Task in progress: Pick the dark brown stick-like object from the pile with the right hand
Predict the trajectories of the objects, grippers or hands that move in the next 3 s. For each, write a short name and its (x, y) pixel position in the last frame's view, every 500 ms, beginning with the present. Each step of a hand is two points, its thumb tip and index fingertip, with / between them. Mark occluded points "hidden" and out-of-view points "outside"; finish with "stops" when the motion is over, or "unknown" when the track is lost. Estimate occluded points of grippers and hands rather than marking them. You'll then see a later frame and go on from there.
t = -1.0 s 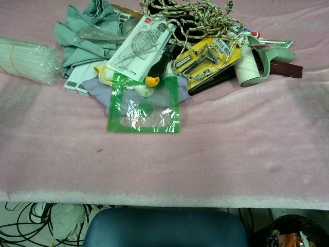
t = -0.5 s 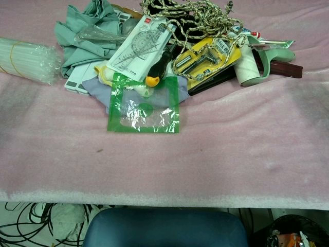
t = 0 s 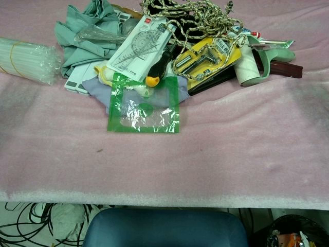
dark brown stick in clear wrapper: (264, 44) (264, 44) (264, 44) (264, 44) (264, 43) (264, 41) (269, 26)
right robot hand: outside outside (274, 61)/(278, 22) (247, 60)/(253, 34) (254, 51)/(258, 37) (259, 42)/(261, 37) outside

